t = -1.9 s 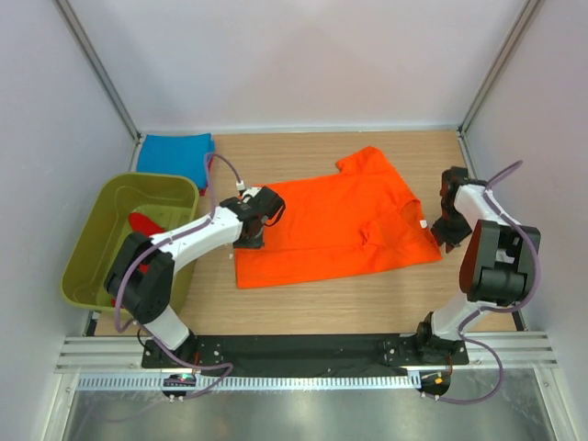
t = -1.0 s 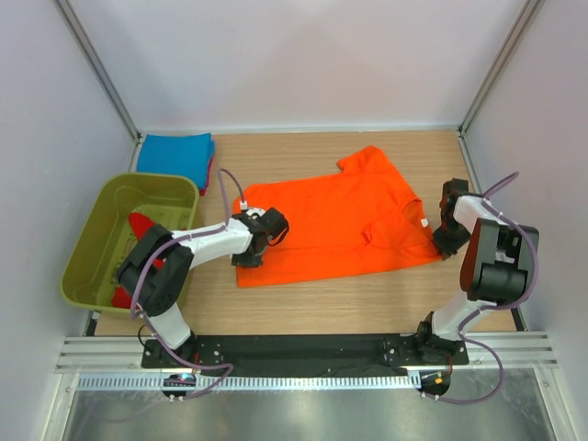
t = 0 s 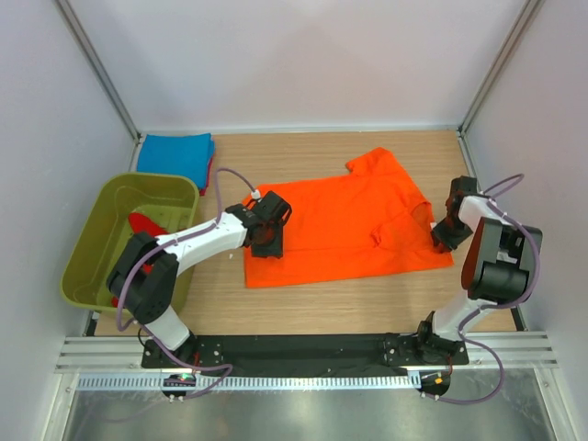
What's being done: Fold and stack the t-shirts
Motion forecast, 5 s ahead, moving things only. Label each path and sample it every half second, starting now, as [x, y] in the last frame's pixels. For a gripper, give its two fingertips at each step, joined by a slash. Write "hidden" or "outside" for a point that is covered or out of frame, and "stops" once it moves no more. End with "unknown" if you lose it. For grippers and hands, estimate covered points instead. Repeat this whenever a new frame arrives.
robot's left gripper: [268, 255]/[278, 255] [257, 211]/[271, 209] [254, 192]/[268, 189] [253, 202]/[269, 200] [249, 201]/[266, 200] [248, 201]/[264, 200] [248, 205]/[264, 204] [241, 197]/[258, 193] [250, 204]/[266, 198] [265, 204]/[279, 198] [282, 199]/[296, 195]
robot's right gripper: [438, 246]/[444, 252] [445, 221]/[454, 231] [411, 173]/[423, 181] [400, 160]/[416, 167] [391, 155]/[403, 161] [385, 145]/[390, 152] [390, 154]/[392, 156] [383, 158]/[383, 158] stops

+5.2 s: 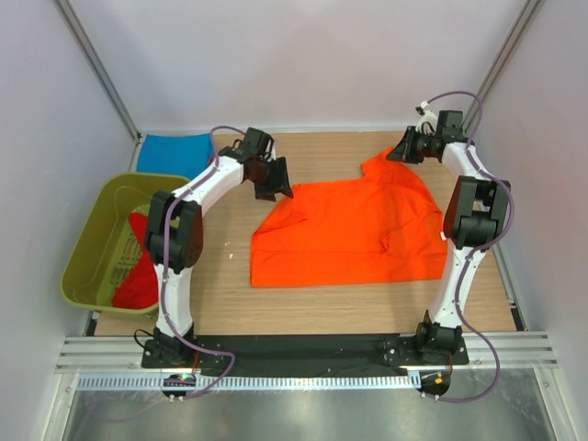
orange t-shirt: [358, 229] [358, 229] [358, 229] [358, 229] [358, 229] [358, 229] [359, 232] [361, 238] [360, 247] [360, 248] [355, 238]
robot's left gripper: [278, 199]/[292, 196] [289, 197]/[303, 199] [299, 213]/[309, 216] [299, 213]/[308, 216] [304, 216]/[304, 216] [290, 203]/[290, 203] [265, 203]/[265, 203] [251, 218]/[251, 218] [251, 225]/[251, 225] [252, 225]/[252, 225] [255, 192]/[255, 192]
robot's right gripper: [387, 158]/[387, 158] [387, 158]/[387, 158] [387, 159]/[387, 159] [387, 161]/[387, 161] [387, 162]/[387, 162] [394, 164]/[394, 164] [405, 161]/[406, 161] [431, 183]/[431, 183] [440, 201]/[441, 201] [442, 215]/[442, 215] [438, 193]/[438, 193]

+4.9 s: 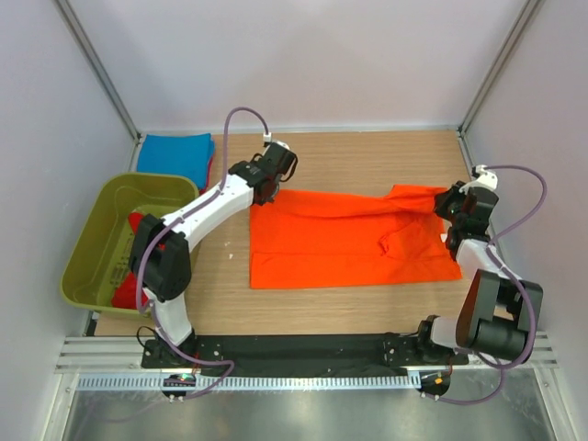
robot's left gripper: [255, 193]/[255, 193] [255, 200]/[255, 200] [258, 214]/[258, 214] [261, 233]/[262, 234] [253, 232]/[257, 233] [263, 242]/[268, 243] [252, 236]/[261, 237] [258, 231]/[267, 231] [280, 227]/[289, 226] [275, 228]/[285, 228] [277, 231]/[287, 231]
robot's right gripper: [439, 196]/[439, 196] [438, 190]/[438, 190] [447, 198]/[447, 198] [452, 219]/[460, 225] [447, 212]/[453, 219] [418, 249]/[423, 255] [426, 235]/[434, 243] [438, 233]/[448, 244] [439, 242]/[446, 250] [446, 243]/[449, 246] [440, 244]/[446, 253]

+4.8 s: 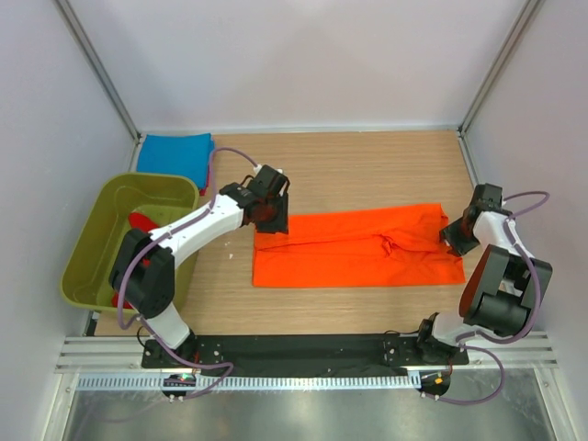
orange t-shirt: [360, 248] [360, 248] [360, 248] [360, 249] [360, 249] [357, 251] [355, 253] [354, 259] stops
robot's left gripper: [277, 231]/[287, 231] [276, 231]/[286, 231] [276, 232]/[287, 232] [299, 232]/[310, 230] [285, 240]/[295, 239] [271, 243]/[281, 241] [271, 243]/[281, 241] [270, 241]/[280, 240] [269, 240]/[281, 239] [273, 225]/[286, 223] [269, 229]/[281, 228]
robot's right gripper: [442, 242]/[449, 252] [438, 244]/[443, 253] [438, 247]/[438, 247] [445, 239]/[445, 239] [444, 244]/[444, 244] [447, 247]/[447, 247] [435, 274]/[435, 274] [442, 270]/[442, 270] [439, 266]/[443, 274] [444, 228]/[449, 236] [440, 229]/[446, 236]

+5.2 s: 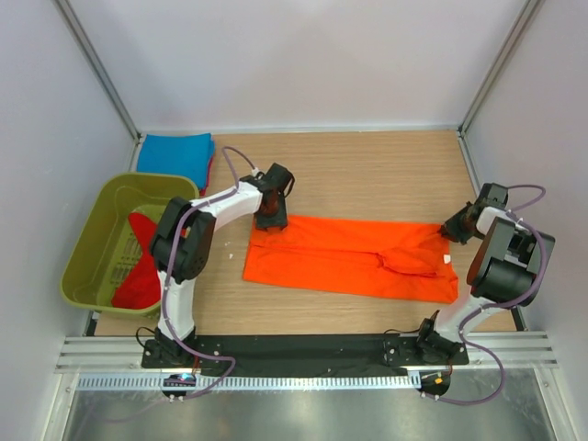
orange t-shirt: [351, 257] [356, 235] [357, 228] stops
robot's left gripper: [267, 230]/[280, 228] [263, 225]/[275, 222] [260, 215]/[274, 213] [265, 203]/[280, 202] [264, 208]/[280, 207] [263, 215]/[278, 214] [257, 217]/[273, 216] [256, 220]/[272, 220] [255, 222]/[271, 221] [251, 230]/[265, 230] [244, 237]/[258, 236]
robot's right gripper: [441, 232]/[442, 234] [436, 203]/[436, 203] [435, 176]/[441, 181] [432, 215]/[436, 219] [431, 230]/[435, 234] [412, 203]/[417, 206] [391, 225]/[395, 227] [395, 204]/[399, 207] [388, 230]/[388, 230] [402, 220]/[406, 223] [421, 241]/[423, 243]

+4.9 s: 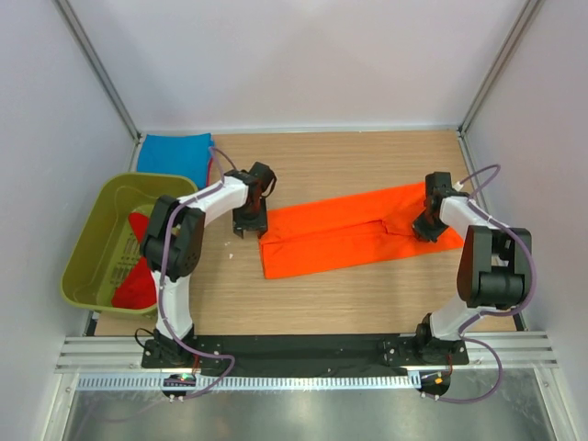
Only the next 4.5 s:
orange t-shirt: [358, 230] [355, 230] [354, 230] [356, 221] [359, 213] [362, 207] [359, 209] [359, 210] [356, 214] [341, 230]
robot's left gripper: [245, 237]/[259, 236] [251, 223]/[266, 221] [265, 224]/[279, 222] [254, 228]/[269, 225] [249, 202]/[266, 199] [255, 214]/[272, 214] [260, 226]/[277, 227] [268, 230]/[280, 232] [274, 242]/[274, 242] [259, 278]/[259, 278]
robot's right gripper: [419, 238]/[421, 239] [418, 244]/[419, 246] [416, 214]/[421, 223] [417, 218]/[422, 229] [414, 204]/[421, 213] [402, 170]/[415, 176] [408, 156]/[424, 165] [399, 185]/[414, 195] [400, 191]/[414, 201] [408, 192]/[418, 202]

